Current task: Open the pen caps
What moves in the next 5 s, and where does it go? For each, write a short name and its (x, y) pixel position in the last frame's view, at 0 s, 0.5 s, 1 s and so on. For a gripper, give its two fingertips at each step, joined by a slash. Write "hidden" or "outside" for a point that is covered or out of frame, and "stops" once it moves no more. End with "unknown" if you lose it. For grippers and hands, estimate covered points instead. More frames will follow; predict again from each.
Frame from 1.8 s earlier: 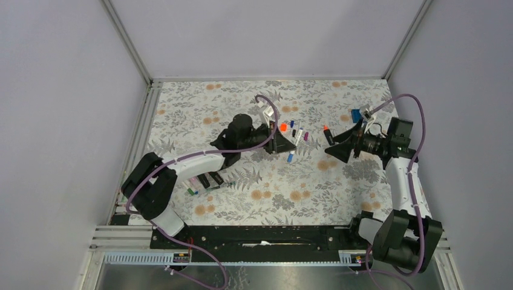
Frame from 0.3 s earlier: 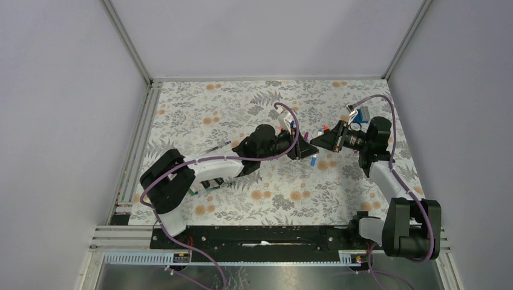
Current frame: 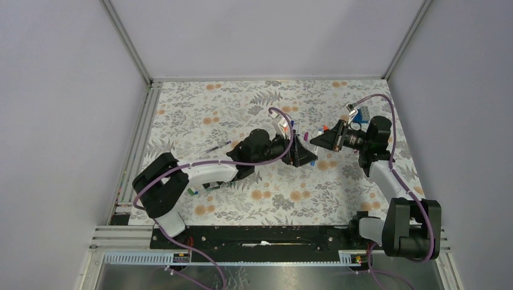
white marker body: (317, 144) (317, 144) (317, 141) (321, 137) (325, 133) (319, 147) (314, 161) (322, 156) (340, 143) (352, 137) (356, 137)
light blue marker cap: (313, 161) hidden (313, 159) (298, 162) (282, 165) hidden hidden hidden hidden hidden (317, 138)
robot's left gripper: (307, 152)/(317, 157) (312, 159)/(317, 161) (316, 160)/(317, 160) (306, 148)/(307, 148) (283, 167)/(283, 168) (274, 164)/(275, 165) (274, 157)/(275, 157) (273, 152)/(274, 152) (290, 144)/(291, 144) (315, 142)/(316, 142) (317, 139)/(318, 139)
robot's right gripper: (310, 140)/(310, 140) (310, 140)/(310, 139) (311, 136)/(311, 136) (307, 124)/(307, 124) (321, 127)/(321, 127) (313, 152)/(314, 152) (306, 162)/(307, 162) (312, 159)/(313, 159) (342, 135)/(343, 135) (348, 135)/(349, 135) (355, 130)/(356, 130)

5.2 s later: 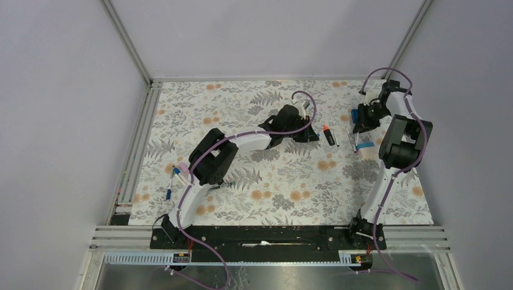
robot's left gripper: (317, 139)/(318, 139) (317, 139)/(318, 139) (316, 143)/(317, 143) (318, 138)/(319, 138) (312, 140)/(321, 140) (298, 124)/(314, 128) (255, 125)/(278, 131) (231, 138)/(254, 143) (220, 148)/(244, 149) (210, 157)/(233, 154) (202, 159)/(224, 152)
robot's right gripper: (354, 133)/(356, 133) (358, 135)/(359, 135) (354, 137)/(359, 138) (352, 133)/(361, 133) (345, 141)/(358, 142) (336, 148)/(351, 144) (334, 147)/(349, 141) (333, 148)/(347, 142) stops

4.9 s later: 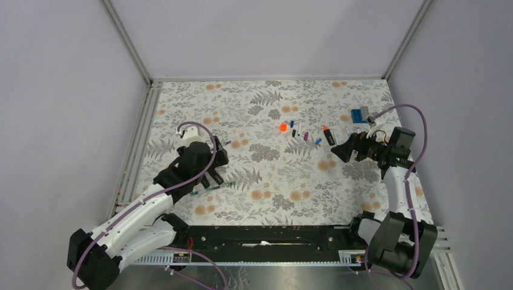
thin purple pen: (218, 147) (218, 147) (218, 147) (218, 147) (221, 146) (225, 144) (230, 143) (254, 142) (281, 147) (293, 151) (295, 151)
robot's left gripper: (203, 158)/(225, 151) (196, 159)/(217, 150) (194, 143)/(217, 140) (202, 141)/(220, 150) (211, 145)/(218, 150) (217, 143)/(218, 144) (227, 144)/(227, 144) (254, 144)/(255, 144) (283, 149)/(283, 149) (292, 155)/(292, 156) (294, 156)/(294, 156)
robot's right gripper: (332, 148)/(346, 143) (332, 149)/(346, 145) (332, 149)/(346, 144) (332, 149)/(346, 144) (332, 149)/(345, 145) (332, 149)/(345, 145) (331, 149)/(345, 145) (329, 151)/(340, 145) (321, 155)/(328, 146) (316, 156)/(322, 147) (315, 154)/(319, 146)

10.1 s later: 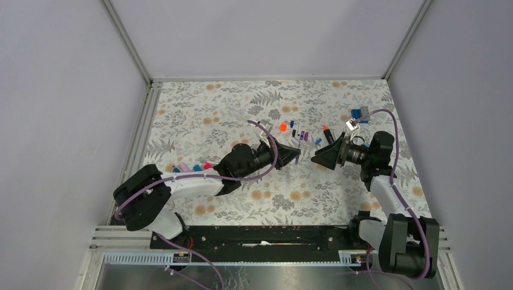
thin purple pen: (299, 148) (302, 152) (306, 153) (309, 151) (309, 143) (310, 143) (311, 140) (325, 111) (330, 133) (333, 149) (344, 151)
robot's left gripper: (300, 151)/(300, 151) (302, 154)/(303, 154) (306, 156)/(307, 156) (309, 154)/(309, 155) (296, 154)/(308, 163) (308, 161)/(314, 167) (310, 162)/(311, 163) (299, 178)/(301, 179) (285, 159)/(286, 159) (297, 152)/(298, 152) (309, 147)/(311, 147)
robot's right gripper: (311, 158)/(315, 152) (311, 157)/(315, 151) (307, 145)/(309, 140) (301, 145)/(301, 144) (302, 137)/(302, 136) (302, 137)/(302, 136) (304, 134)/(304, 134) (319, 101)/(319, 101) (320, 138)/(321, 138) (328, 144)/(329, 144) (339, 147)/(340, 147)

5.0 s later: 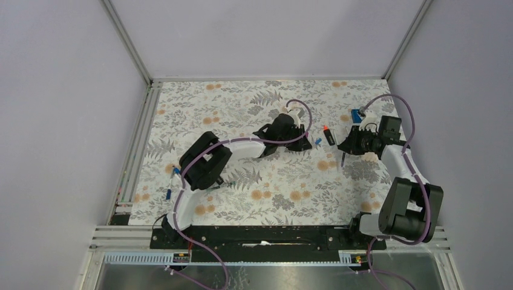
thin purple pen: (345, 151) (352, 141) (355, 140) (341, 147) stops
robot's left gripper: (309, 146)/(311, 147) (308, 143)/(311, 144) (304, 143)/(311, 144) (293, 124)/(306, 127) (265, 119)/(287, 125) (238, 126)/(260, 131) (224, 143)/(245, 144) (213, 159)/(235, 156) (207, 167)/(230, 163) (200, 173)/(223, 166) (201, 176)/(224, 171)
robot's right gripper: (339, 147)/(340, 147) (347, 139)/(348, 139) (350, 141)/(352, 140) (348, 141)/(356, 140) (347, 131)/(364, 129) (344, 130)/(363, 126) (331, 147)/(347, 140) (329, 147)/(343, 140) stops

